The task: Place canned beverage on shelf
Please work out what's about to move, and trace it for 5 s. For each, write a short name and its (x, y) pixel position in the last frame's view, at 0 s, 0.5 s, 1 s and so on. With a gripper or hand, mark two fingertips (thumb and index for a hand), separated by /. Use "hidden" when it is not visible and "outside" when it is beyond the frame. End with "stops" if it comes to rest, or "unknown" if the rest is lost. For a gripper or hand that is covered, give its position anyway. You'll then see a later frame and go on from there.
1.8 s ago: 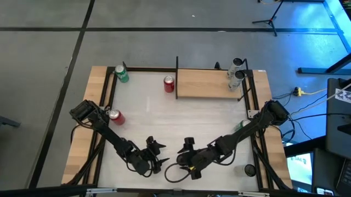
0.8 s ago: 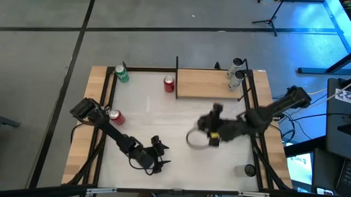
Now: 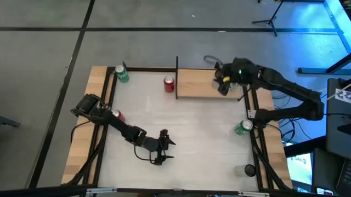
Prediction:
silver can with black top: (219, 80) (221, 75) (222, 72) stops
robot's right gripper: (215, 79)/(219, 71) (219, 70)/(224, 63) (219, 68)/(223, 62) (217, 67)/(221, 61) (217, 68)/(221, 61) (219, 65)/(226, 56) (217, 71)/(222, 61) (214, 105)/(216, 93) (215, 138)/(215, 124) (208, 152)/(207, 138) (231, 161)/(235, 149)

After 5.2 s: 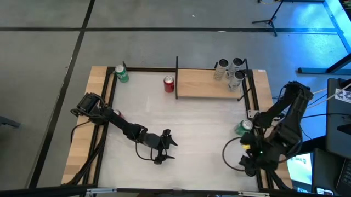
silver can with black top: (245, 171) (245, 171) (245, 171) (245, 171) (245, 171) (239, 166) (220, 136) hidden hidden (222, 78) (221, 80)
robot's right gripper: (239, 163)/(246, 153) (248, 169)/(257, 162) (244, 173)/(252, 164) (243, 174)/(251, 165) (245, 172)/(251, 164) (237, 168)/(241, 160) (220, 142)/(223, 132) (214, 109)/(218, 101) (218, 86)/(223, 79) (221, 82)/(226, 76) (220, 83)/(225, 77)

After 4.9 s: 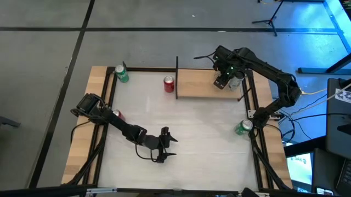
robot's left gripper: (178, 142)/(177, 154) (178, 142)/(177, 154) (178, 142)/(177, 154) (178, 142)/(177, 154) (179, 142)/(178, 154) (174, 127)/(174, 139) (168, 101)/(171, 112) (167, 87)/(171, 98) (165, 82)/(171, 94) (165, 73)/(170, 85) (164, 76)/(169, 86)
robot's right gripper: (221, 83)/(226, 77) (220, 83)/(225, 77) (220, 84)/(225, 78) (220, 81)/(228, 72) (212, 89)/(218, 77) (200, 116)/(201, 102) (197, 126)/(197, 113) (196, 127)/(195, 114) (193, 127)/(193, 113) (194, 124)/(194, 110) (194, 123)/(194, 109)

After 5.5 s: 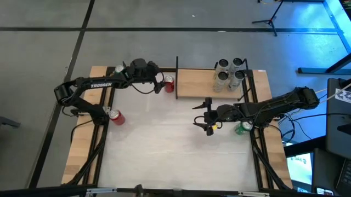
red soda can: (169, 84) (169, 84) (169, 84) (169, 83) (161, 78) (165, 80) (171, 80) (189, 76) (198, 71) (201, 70) (201, 72)
robot's left gripper: (166, 70)/(171, 82) (170, 71)/(172, 82) (170, 74)/(173, 85) (170, 76)/(172, 84) (162, 71)/(165, 79) (161, 72)/(165, 80) (170, 72)/(173, 81) (189, 67)/(193, 77) (201, 62)/(204, 71) (202, 62)/(206, 70) (203, 64)/(207, 72)
robot's right gripper: (193, 123)/(193, 109) (194, 123)/(194, 109) (194, 123)/(194, 109) (194, 123)/(194, 109) (194, 123)/(193, 109) (198, 123)/(198, 108) (209, 125)/(208, 109) (208, 122)/(208, 106) (209, 125)/(208, 109) stops

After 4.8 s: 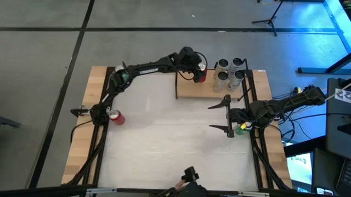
human hand: (184, 187)/(184, 180) (184, 186)/(184, 179) (184, 185)/(184, 178) (185, 185)/(185, 177) (186, 187)/(186, 176) (187, 189)/(187, 177) (181, 188)/(181, 176) (176, 187)/(175, 176) (177, 189)/(177, 179) (177, 194)/(176, 186) outside
robot's left gripper: (202, 65)/(206, 72) (203, 65)/(207, 72) (203, 65)/(207, 72) (203, 66)/(207, 74) (204, 66)/(209, 75) (205, 66)/(210, 75) (199, 59)/(204, 69) (194, 62)/(198, 72) (197, 63)/(201, 74) (198, 65)/(201, 76) (179, 71)/(182, 84)

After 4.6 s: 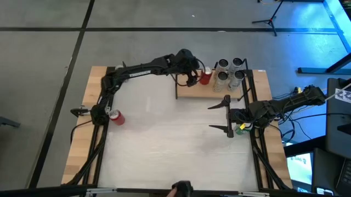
red soda can: (117, 117) (117, 117) (117, 117) (117, 117) (117, 117) (117, 118) (122, 118) (138, 119) (161, 123) (174, 130) (176, 133)
robot's left gripper: (196, 64)/(200, 76) (173, 76)/(175, 88) (140, 95)/(145, 106) (125, 104)/(132, 114) (113, 110)/(121, 119) (110, 110)/(118, 120) (115, 115)/(121, 123) (132, 112)/(136, 120) (157, 114)/(159, 124) (172, 122)/(172, 132) (174, 124)/(174, 135)
robot's right gripper: (209, 125)/(208, 109) (209, 125)/(208, 109) (205, 128)/(204, 112) (203, 129)/(202, 113) stops

